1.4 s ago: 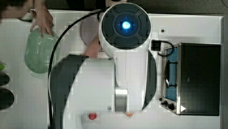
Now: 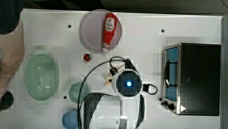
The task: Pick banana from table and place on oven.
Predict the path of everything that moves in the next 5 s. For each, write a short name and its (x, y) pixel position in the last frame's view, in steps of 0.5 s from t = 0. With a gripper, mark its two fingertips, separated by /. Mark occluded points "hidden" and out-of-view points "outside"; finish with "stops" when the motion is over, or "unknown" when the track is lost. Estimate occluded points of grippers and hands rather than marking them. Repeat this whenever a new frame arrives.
peeled toy banana: (112, 77) (112, 77) (112, 77) (112, 77) hidden hidden (162, 69) hidden hidden hidden hidden
gripper: (125, 90)/(115, 76) (122, 84)/(112, 71) (120, 83)/(111, 72) (117, 82)/(112, 75) (115, 78)/(112, 73) (116, 71)/(112, 65) (143, 63)/(137, 53) (202, 81)/(198, 73) (210, 91)/(201, 83) (206, 81)/(191, 68) (184, 77)/(168, 62)

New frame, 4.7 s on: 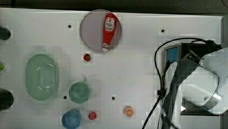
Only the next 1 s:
gripper: (204, 75)/(188, 62) (163, 77)/(147, 59) (122, 86)/(106, 63)

